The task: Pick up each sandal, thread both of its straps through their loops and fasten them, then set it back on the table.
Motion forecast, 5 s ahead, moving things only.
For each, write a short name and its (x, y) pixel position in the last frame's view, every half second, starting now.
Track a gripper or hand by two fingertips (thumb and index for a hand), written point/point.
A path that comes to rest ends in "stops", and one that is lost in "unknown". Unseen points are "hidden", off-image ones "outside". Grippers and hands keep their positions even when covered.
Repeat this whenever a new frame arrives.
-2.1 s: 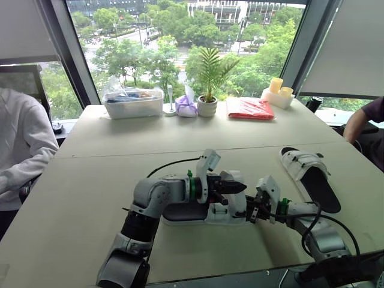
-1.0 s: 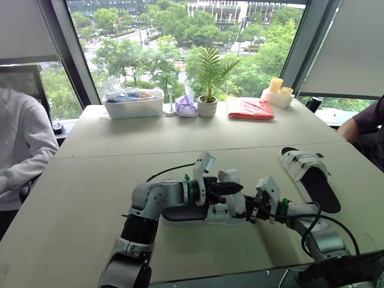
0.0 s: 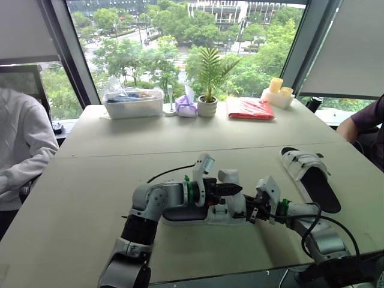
left gripper: (242, 188)/(241, 190) (244, 191)/(242, 193) (243, 194)/(241, 196) (245, 200)/(243, 201) (242, 188)/(240, 190) (240, 186)/(238, 188) (242, 190)/(240, 191) (242, 190)/(240, 192) (243, 191)/(241, 193) (243, 194)/(241, 195) (239, 199)/(238, 200)

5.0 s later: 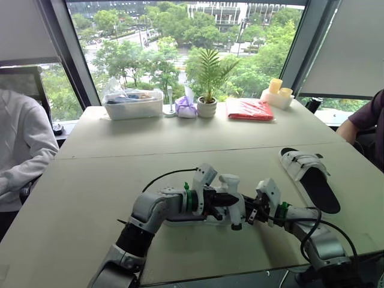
left gripper: (239, 199)/(238, 200) (244, 193)/(242, 194) (249, 201)/(232, 187) (257, 215)/(240, 197) (259, 210)/(247, 199) (257, 194)/(254, 194) (242, 171)/(240, 173) (244, 185)/(240, 185) (254, 198)/(242, 190) (261, 199)/(247, 189) (262, 191)/(254, 185)

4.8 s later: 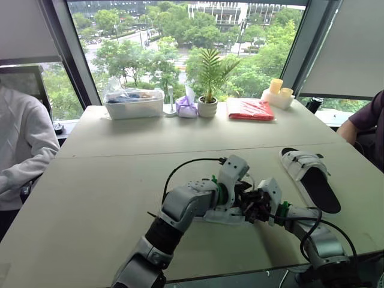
left gripper: (265, 194)/(252, 185) (259, 185)/(256, 185) (236, 172)/(235, 175) (251, 182)/(248, 184) (257, 187)/(255, 189) (260, 190)/(257, 192) (260, 191)/(258, 193) (260, 192)/(258, 194) (260, 193)/(258, 195) (256, 193)/(254, 195) (254, 191)/(252, 193)
right gripper: (230, 198)/(230, 205) (230, 198)/(229, 205) (230, 198)/(229, 205) (230, 198)/(230, 205) (231, 198)/(230, 205) (231, 198)/(230, 205) (232, 200)/(232, 206) (234, 202)/(234, 209) (236, 205)/(236, 211) stops

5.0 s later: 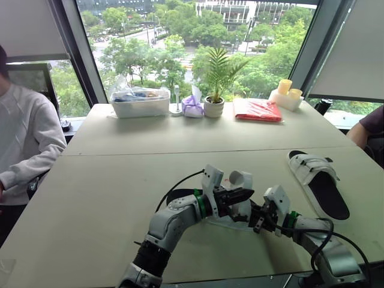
left gripper: (254, 191)/(252, 193) (250, 185)/(248, 188) (251, 189)/(250, 191) (255, 193)/(253, 195) (258, 195)/(255, 197) (258, 198)/(255, 200) (255, 199)/(253, 201) (249, 199)/(247, 201) (248, 206)/(246, 208) (241, 223)/(236, 219) (231, 240)/(222, 228)

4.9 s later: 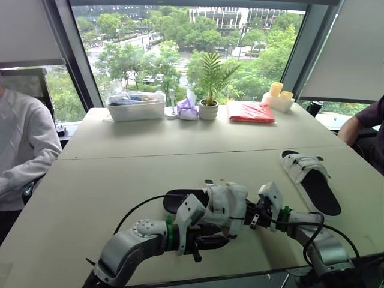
white sandal with black footbed: (216, 206) (215, 206) (214, 206) (214, 205) (213, 203) (212, 203) stops
left gripper: (230, 240)/(222, 229) (236, 241)/(224, 223) (241, 241)/(226, 220) (244, 243)/(230, 226) (241, 238)/(239, 235) (248, 220)/(245, 220) (250, 197)/(247, 198) (245, 176)/(237, 169) (240, 171)/(232, 162) (238, 178)/(236, 176) (235, 173)/(232, 172)
right gripper: (232, 203)/(232, 209) (231, 202)/(230, 208) (230, 202)/(229, 208) (230, 202)/(229, 208) (229, 200)/(228, 206) (228, 200)/(227, 206) stops
hand on the right: outside outside outside (360, 146)/(355, 151) (361, 146)/(357, 152) (367, 151)/(362, 157) (375, 157)/(369, 162) (353, 136)/(346, 138) outside outside (343, 120)/(337, 124)

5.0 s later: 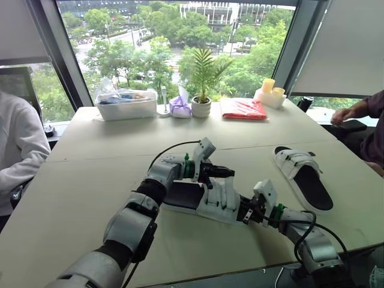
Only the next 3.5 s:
white sandal with black footbed: (210, 200) (210, 201) (211, 201) (215, 200) (215, 191) (206, 157) (199, 155) (194, 158)
left gripper: (235, 173)/(232, 172) (232, 179)/(224, 166) (203, 179)/(194, 169) (218, 198)/(214, 192) (235, 184)/(231, 188) (218, 137)/(217, 142) (210, 130)/(211, 136) (210, 131)/(213, 140)
right gripper: (225, 199)/(224, 205) (225, 200)/(224, 206) (238, 191)/(237, 194) (254, 194)/(254, 197) (257, 199)/(257, 201) (257, 191)/(258, 193) (254, 187)/(255, 190) (250, 188)/(251, 191)
hand on the right: (343, 120)/(337, 124) (354, 147)/(349, 149) (359, 142)/(352, 142) (376, 151)/(370, 152) (382, 156)/(378, 159) (379, 151)/(374, 154) (375, 146)/(368, 143) (365, 143)/(356, 137)

